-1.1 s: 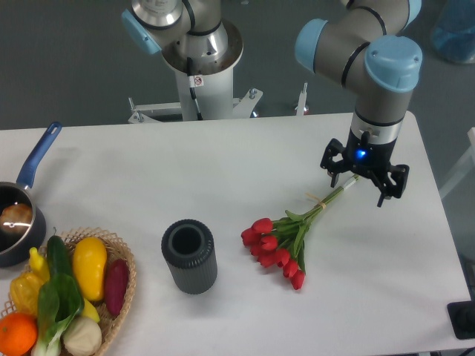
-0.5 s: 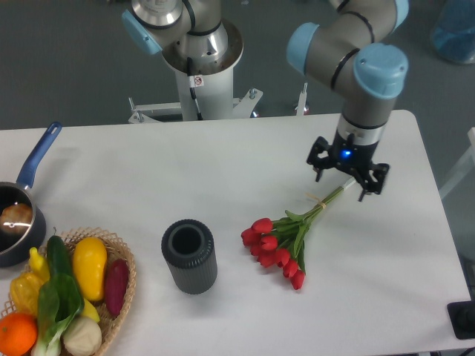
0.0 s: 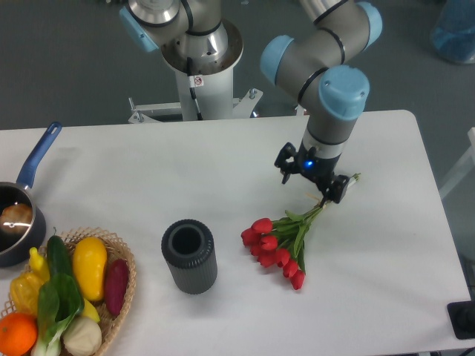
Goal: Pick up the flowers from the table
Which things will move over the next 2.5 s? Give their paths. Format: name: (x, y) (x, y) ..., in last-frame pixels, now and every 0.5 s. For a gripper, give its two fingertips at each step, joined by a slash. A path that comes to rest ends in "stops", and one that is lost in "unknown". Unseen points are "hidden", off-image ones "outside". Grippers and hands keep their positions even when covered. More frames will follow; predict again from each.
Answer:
bouquet of red tulips: (289, 235) (289, 235) (289, 235) (289, 236) (293, 238) (313, 240)
gripper: (323, 200)/(288, 180) (311, 221)/(279, 197) (309, 231)/(277, 209) (294, 234)/(276, 221) (292, 230)/(292, 230) (319, 229)/(319, 229)

